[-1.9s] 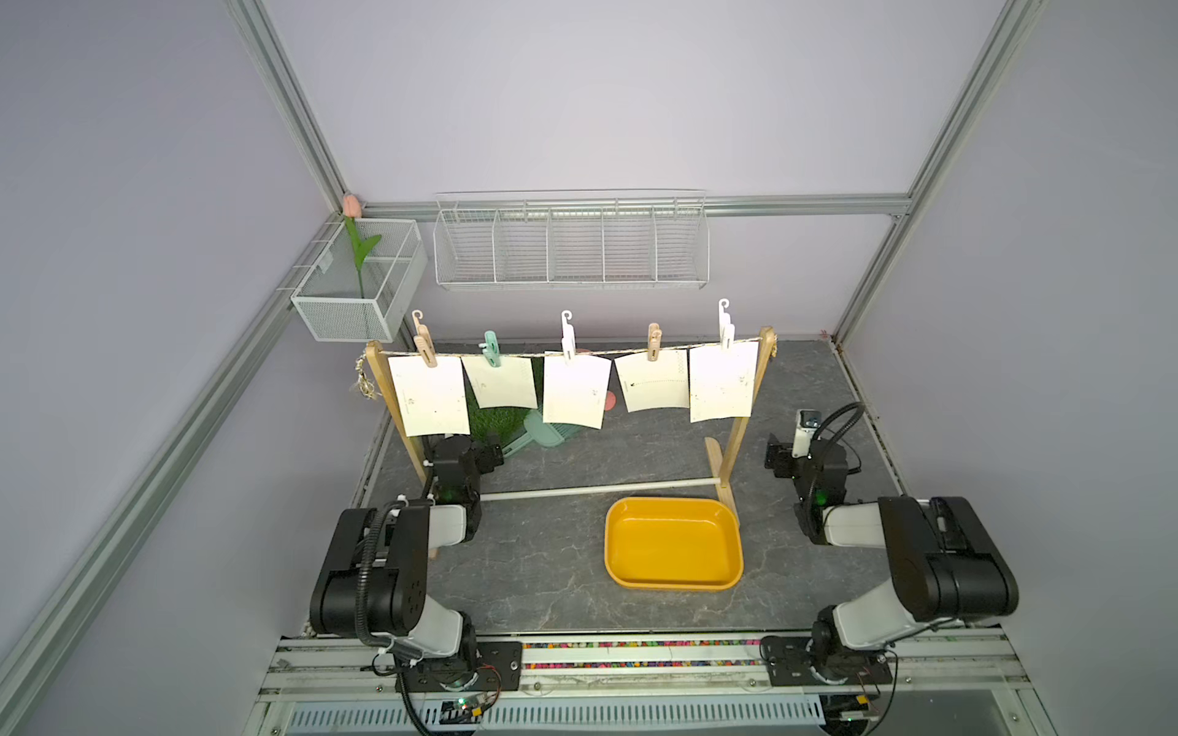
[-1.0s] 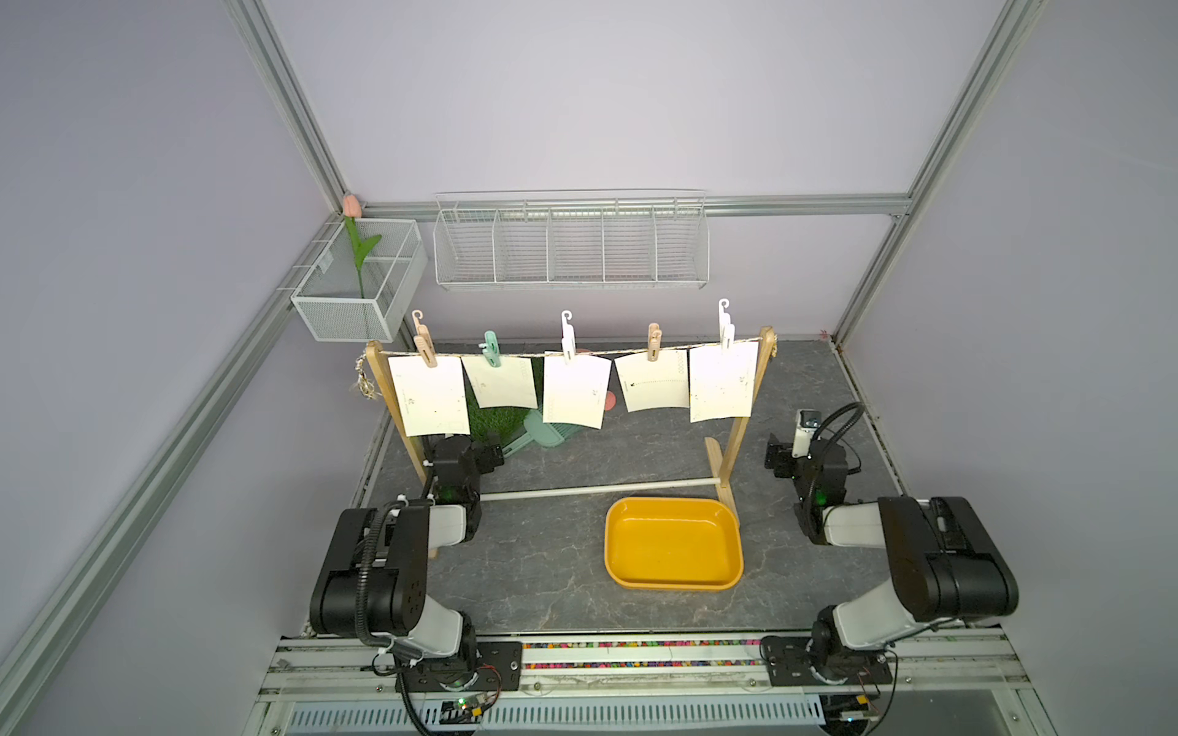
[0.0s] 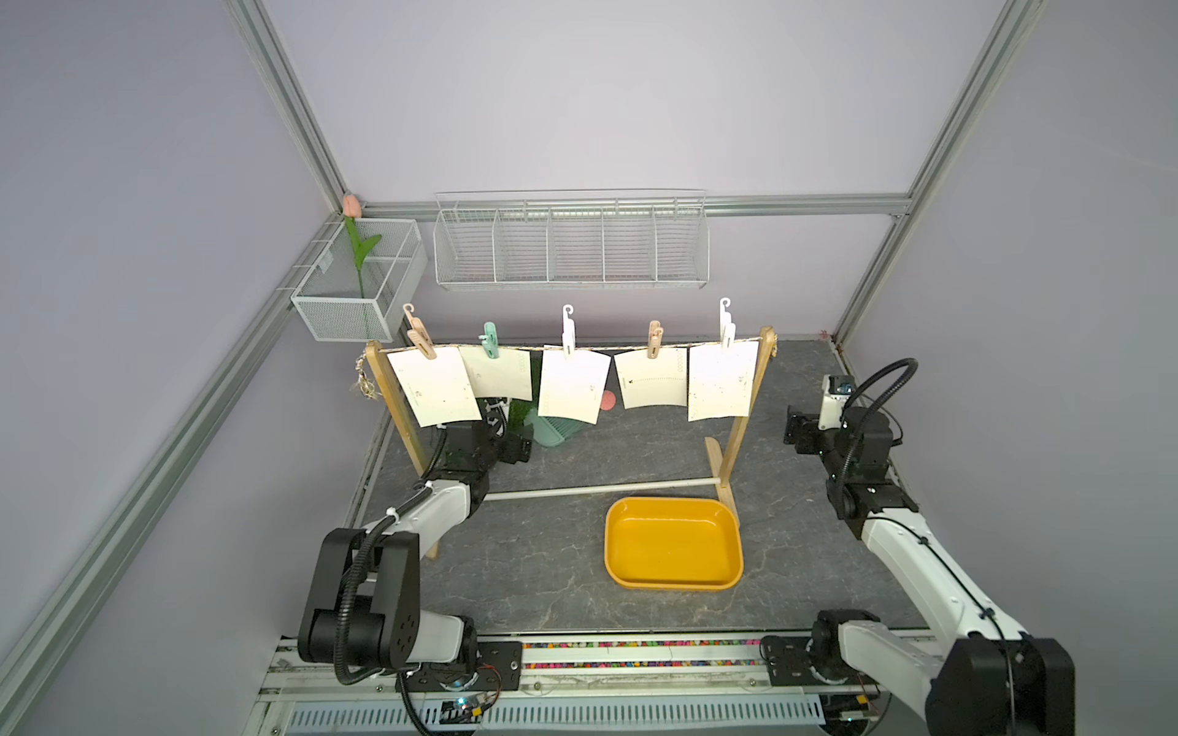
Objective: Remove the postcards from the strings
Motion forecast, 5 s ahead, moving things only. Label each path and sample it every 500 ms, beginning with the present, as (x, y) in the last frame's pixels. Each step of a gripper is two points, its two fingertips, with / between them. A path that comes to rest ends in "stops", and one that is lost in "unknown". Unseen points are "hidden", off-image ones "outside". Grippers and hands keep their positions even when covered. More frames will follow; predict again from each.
robot's left gripper: (489, 417)/(531, 428) (524, 444)/(559, 460) (538, 474)/(572, 487) (545, 498)/(585, 501) (558, 547)/(598, 541) (569, 587)/(612, 590) (588, 528)/(621, 563) (633, 471)/(658, 526) (680, 420)/(704, 470) (681, 384)/(712, 422) (680, 368)/(704, 401)
robot's right gripper: (790, 407)/(835, 409) (803, 398)/(852, 399) (807, 398)/(857, 399) (811, 397)/(863, 397) (812, 398)/(864, 398) (817, 388)/(870, 391) (825, 371)/(873, 374) (816, 361)/(850, 320) (764, 337)/(784, 301) (726, 357)/(745, 313) (720, 362)/(739, 316)

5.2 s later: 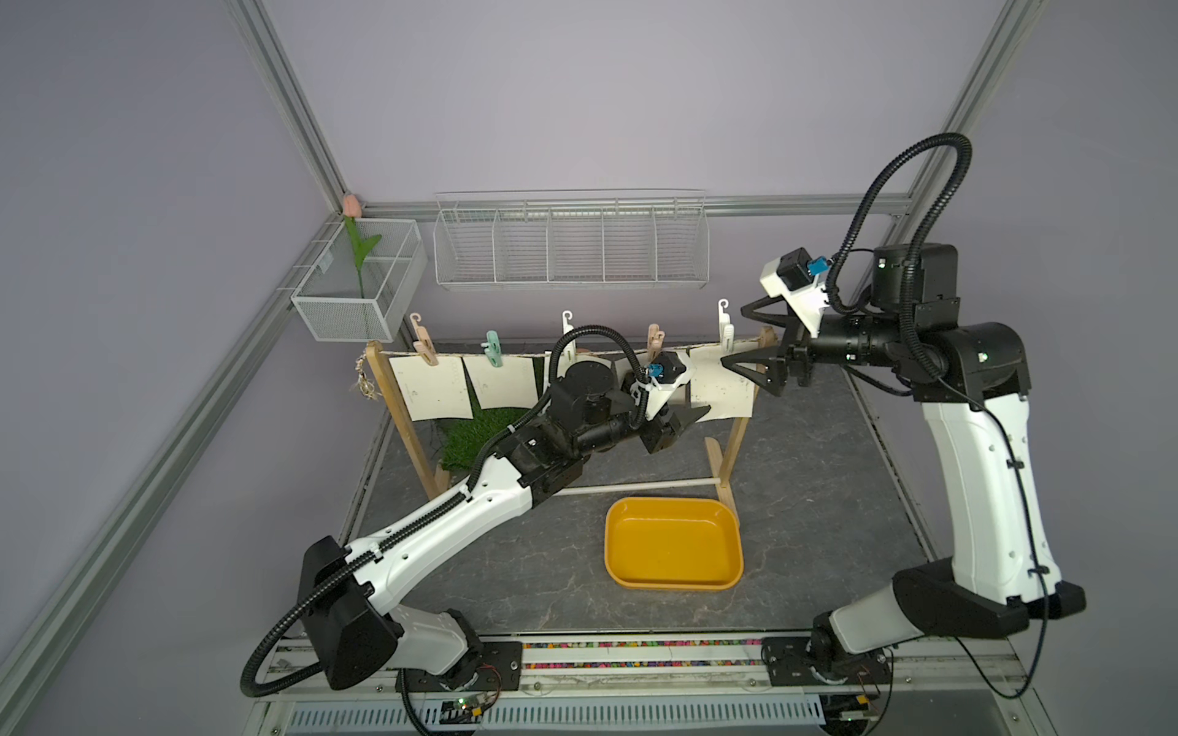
cream postcard: (722, 381) (722, 383) (722, 383) (723, 385) (718, 381) (717, 380) (715, 378) (714, 381) (712, 392) (701, 421) (666, 454)
white clothespin: (725, 326) (725, 326) (725, 326) (725, 328) (725, 328) (725, 328) (724, 329) (725, 328) (729, 322) (755, 318) (758, 392)
robot's left gripper: (689, 380)/(708, 409) (695, 389)/(709, 412) (700, 384)/(713, 405) (707, 390)/(711, 396) (704, 387)/(705, 388) (702, 383)/(703, 385) (702, 382)/(703, 384) (702, 382)/(703, 384) (696, 400)/(697, 402) (684, 428)/(684, 430) (646, 461)/(648, 463)
robot's right gripper: (723, 361)/(742, 314) (719, 359)/(740, 305) (713, 356)/(736, 307) (712, 351)/(735, 304) (705, 351)/(720, 311) (703, 349)/(713, 317) (701, 345)/(707, 323) (700, 341)/(703, 327) (705, 331)/(709, 318) (724, 324)/(730, 309) (728, 401)/(732, 385)

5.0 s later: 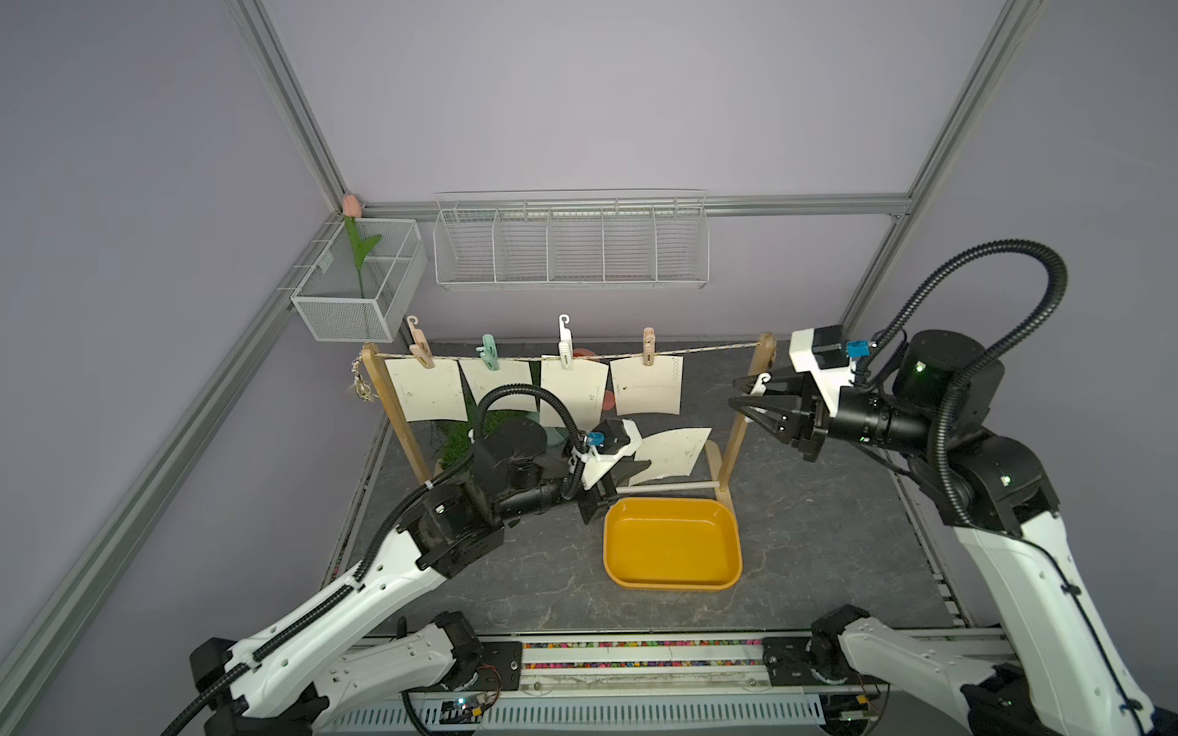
cream postcard: (666, 454) (590, 482) (587, 521) (600, 526) (611, 526) (623, 525) (626, 523) (620, 523) (608, 523) (594, 521) (624, 516)
white clothespin: (758, 392) (701, 475) (688, 521) (666, 541) (658, 554) (657, 554) (648, 554) (623, 555) (583, 556) (557, 558) (556, 558)
yellow tray: (674, 543) (674, 543) (674, 543) (674, 543) (674, 543) (674, 543) (664, 542) (637, 540) (595, 538) (572, 539) (571, 539)
robot's left gripper: (646, 461)/(648, 463) (573, 493)/(574, 496) (572, 532)/(574, 533) (584, 535)/(585, 536) (594, 535)/(596, 537) (606, 532)/(607, 534) (611, 530)/(612, 531) (610, 530)/(611, 531) (590, 531)/(592, 533) (577, 531)/(578, 533) (607, 522)/(608, 523)
robot's right gripper: (728, 401)/(732, 385) (677, 491)/(681, 478) (672, 534)/(681, 522) (658, 544)/(670, 531) (665, 533)/(692, 514) (743, 536)/(774, 535) (725, 538)/(749, 539) (710, 539)/(715, 539) (641, 522)/(644, 521) (617, 528)/(642, 526) (695, 512)/(730, 512)

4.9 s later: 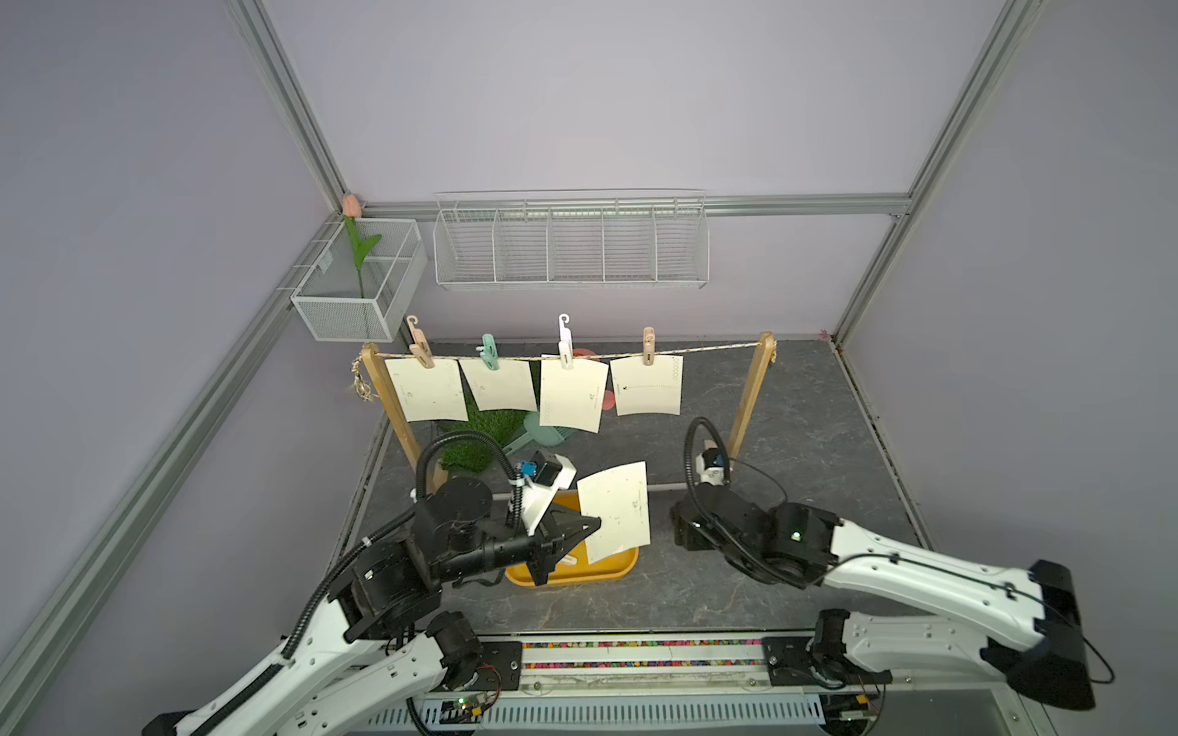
cream postcard: (615, 512) (678, 538) (716, 550) (707, 558) (703, 559) (707, 566) stops
robot's left gripper: (599, 521)/(599, 523) (665, 555)/(666, 556) (705, 555)/(706, 556) (698, 562)/(699, 562) (691, 560)/(696, 562) (680, 553)/(691, 558) (643, 518)/(662, 549) (578, 461)/(610, 503) (596, 400)/(628, 435) (605, 377)/(637, 410) (613, 374)/(637, 400)
robot's right gripper: (672, 511)/(706, 510) (804, 506)/(845, 512) (812, 507)/(859, 510) (813, 507)/(862, 509) (813, 507)/(862, 509) (811, 508)/(860, 508) (721, 537)/(746, 491) (672, 405)/(710, 348) (665, 348)/(699, 305) (653, 359)/(678, 320) (640, 360)/(660, 322)

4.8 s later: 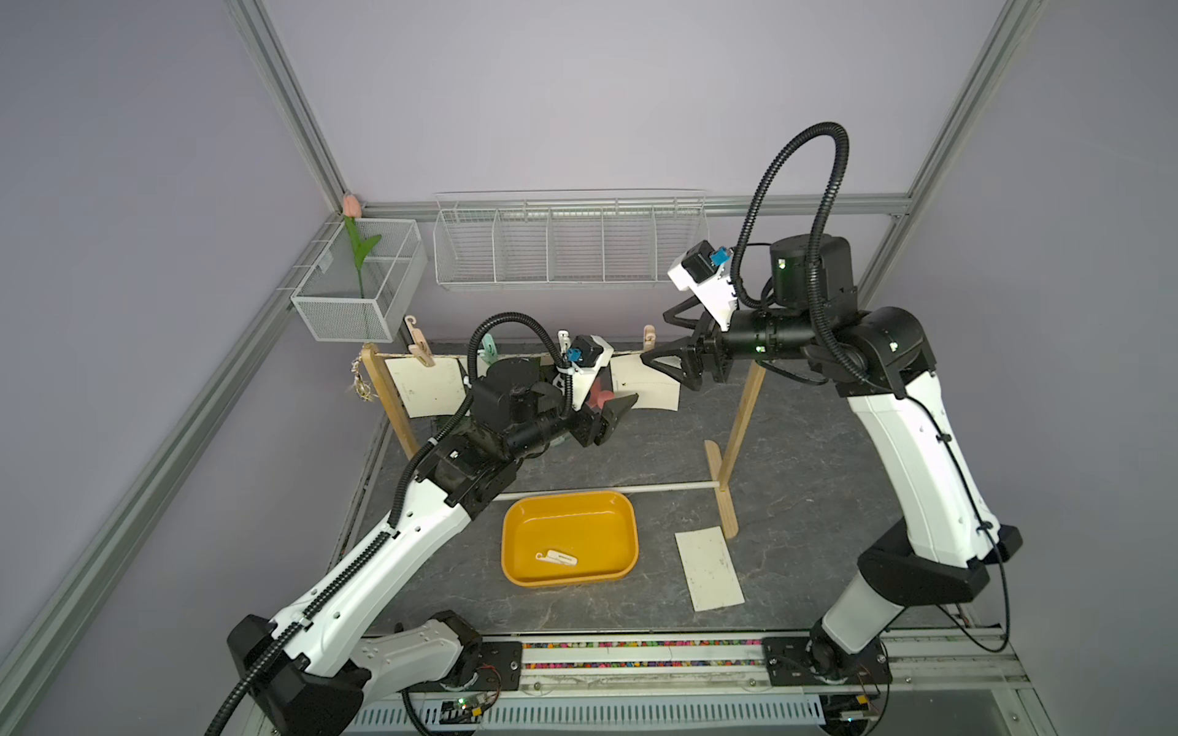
cream postcard: (646, 383) (649, 392) (648, 389) (648, 388) (647, 403) (643, 421) (625, 442) (590, 483) (592, 507) (598, 517) (600, 519)
robot's left gripper: (605, 368)/(635, 398) (623, 383)/(637, 400) (630, 388)/(632, 390) (629, 385)/(630, 386) (631, 391)/(632, 393) (624, 423)/(625, 425) (602, 440)/(604, 442) (564, 486)/(565, 488) (573, 509)/(574, 511) stops
robot's right gripper: (644, 358)/(665, 318) (635, 364)/(653, 323) (630, 365)/(641, 332) (628, 356)/(634, 336) (624, 346)/(627, 335) (632, 325)/(636, 315) (625, 341)/(642, 304) (707, 426)/(724, 375) (646, 439)/(669, 394) (622, 395)/(646, 360) (625, 373)/(643, 345)

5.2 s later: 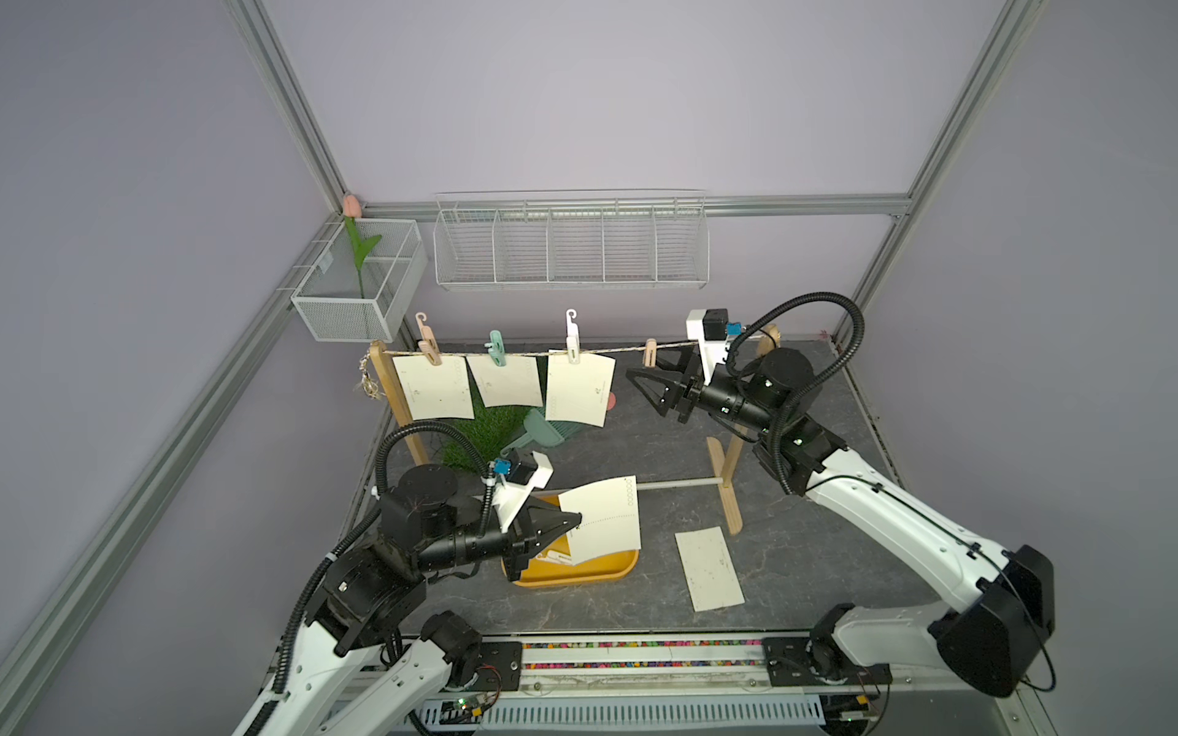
cream postcard: (600, 519) (600, 517) (596, 506) (596, 495) (591, 486) (583, 484) (574, 482) (604, 484) (668, 526) (687, 565) (694, 569)
peach clothespin: (650, 357) (650, 362) (652, 377) (653, 375) (649, 372) (614, 455) (579, 539) (572, 556) stops
robot's left gripper: (579, 515)/(580, 516) (579, 514)/(580, 516) (573, 504)/(573, 506) (571, 496)/(572, 498) (568, 484)/(569, 486) (552, 478)/(553, 481) (544, 485)/(545, 487) (580, 483)/(581, 485) (650, 516)/(651, 517) (670, 553)/(671, 553) (678, 556)/(679, 556)
robot's right gripper: (626, 370)/(640, 348) (629, 368)/(635, 357) (631, 387)/(635, 377) (633, 375)/(640, 366) (633, 372)/(640, 364) (625, 484)/(629, 475) (626, 489)/(635, 474) (701, 479)/(740, 449) (809, 460)/(859, 445) (821, 461)/(872, 445) (838, 465)/(889, 449)

